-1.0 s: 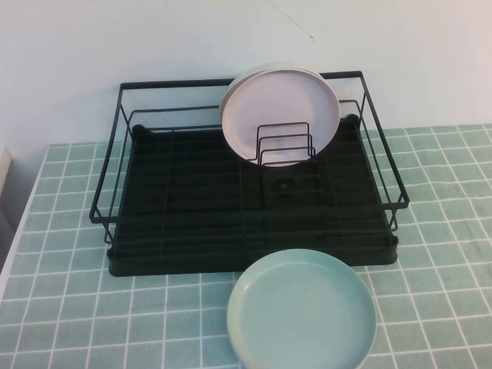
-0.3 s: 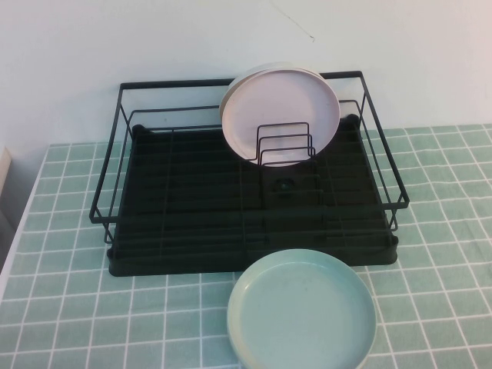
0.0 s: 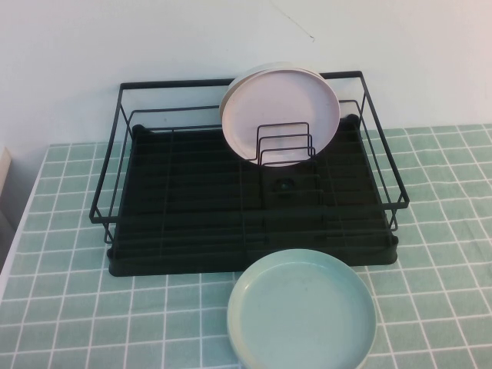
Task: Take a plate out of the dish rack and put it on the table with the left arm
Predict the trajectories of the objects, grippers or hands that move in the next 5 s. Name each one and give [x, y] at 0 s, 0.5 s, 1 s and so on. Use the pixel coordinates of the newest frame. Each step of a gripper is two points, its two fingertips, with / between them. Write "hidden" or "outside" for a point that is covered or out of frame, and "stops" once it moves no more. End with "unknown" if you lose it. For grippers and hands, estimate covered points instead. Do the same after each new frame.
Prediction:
pink plate: [281, 117] [281, 117] [281, 117] [281, 117] [281, 117] [281, 117] [281, 117] [281, 117] [282, 117] [283, 117] [299, 92]
robot's left gripper: outside outside outside outside [43, 161]/[43, 161] [172, 118]/[172, 118] [241, 88]/[241, 88] [217, 82]/[231, 91] [231, 91]/[249, 105] [229, 86]/[248, 98] [251, 94]/[269, 104]

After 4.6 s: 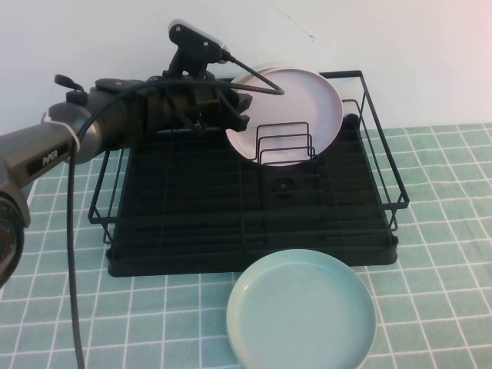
pink plate: [284, 118] [303, 86] [323, 55] [343, 23] [369, 198] [317, 275] [295, 307] [302, 319] stops
robot's left gripper: [231, 89]/[250, 99] [255, 94]/[267, 100] [263, 71]/[266, 74] [262, 3]/[266, 5] [272, 158]/[276, 160] [241, 287]/[245, 286] [236, 309]/[242, 307] [208, 270]/[243, 264] [176, 226]/[176, 226] [44, 247]/[44, 247] [46, 280]/[46, 280]

